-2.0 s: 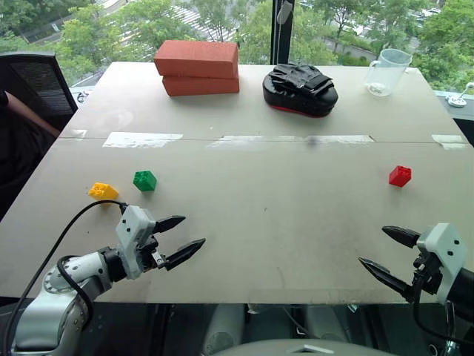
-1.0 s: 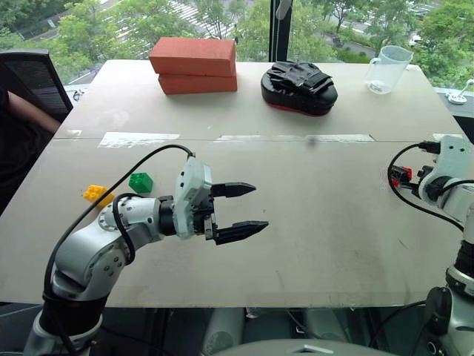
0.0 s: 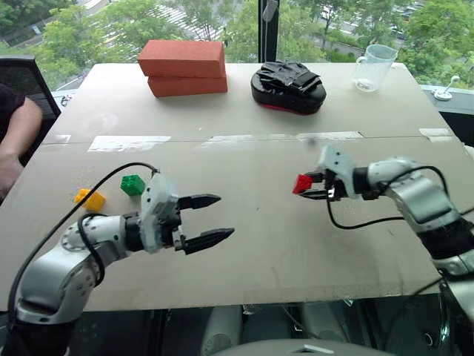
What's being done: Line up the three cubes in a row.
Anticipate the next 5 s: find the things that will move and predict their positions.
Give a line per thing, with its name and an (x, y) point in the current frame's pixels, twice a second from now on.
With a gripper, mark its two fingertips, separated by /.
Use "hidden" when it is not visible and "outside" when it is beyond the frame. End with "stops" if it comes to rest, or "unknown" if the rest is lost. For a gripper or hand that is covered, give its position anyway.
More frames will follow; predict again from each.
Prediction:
red toy cube: (303, 185) (291, 188) (290, 187) (293, 186) stops
green toy cube: (133, 185) (133, 185) (133, 185) (139, 182) (141, 181) (146, 177) (220, 179) (247, 184) stops
left gripper: (221, 198)/(235, 229) (211, 205)/(224, 238) (210, 203)/(224, 235) (154, 177)/(184, 185) (141, 173)/(168, 173) (142, 174)/(164, 171) (229, 178)/(234, 188) (259, 184)/(258, 196) stops
right gripper: (304, 175)/(298, 194) (290, 178)/(289, 197) (287, 175)/(286, 204) (286, 165)/(285, 202) (299, 164)/(290, 209) (311, 161)/(296, 207) (345, 183)/(324, 223) (365, 204)/(340, 242) (367, 199)/(344, 239) (370, 183)/(352, 223) (370, 179)/(358, 221)

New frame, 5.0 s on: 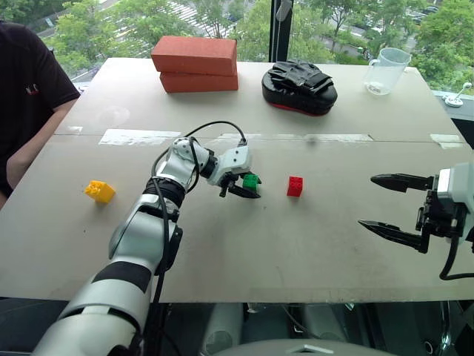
yellow toy cube: (98, 193) (96, 194) (98, 195) (84, 201) (85, 200) (111, 184) (153, 158) (204, 133) (208, 154) (211, 174) (211, 183)
left gripper: (261, 183)/(261, 197) (247, 154)/(247, 182) (107, 170)/(138, 171) (90, 174)/(122, 178) (67, 192)/(102, 190) (98, 180)/(126, 179) (144, 152)/(165, 154) (199, 124)/(215, 131) (208, 144)/(217, 155) (216, 164)/(220, 179) (216, 170)/(217, 189)
right gripper: (370, 179)/(358, 221) (367, 182)/(354, 224) (339, 172)/(330, 215) (333, 174)/(328, 217) (332, 176)/(327, 220) (331, 175)/(326, 220) (332, 174)/(324, 220) (337, 170)/(324, 216) (349, 183)/(332, 225) (362, 197)/(340, 234) (368, 202)/(344, 239)

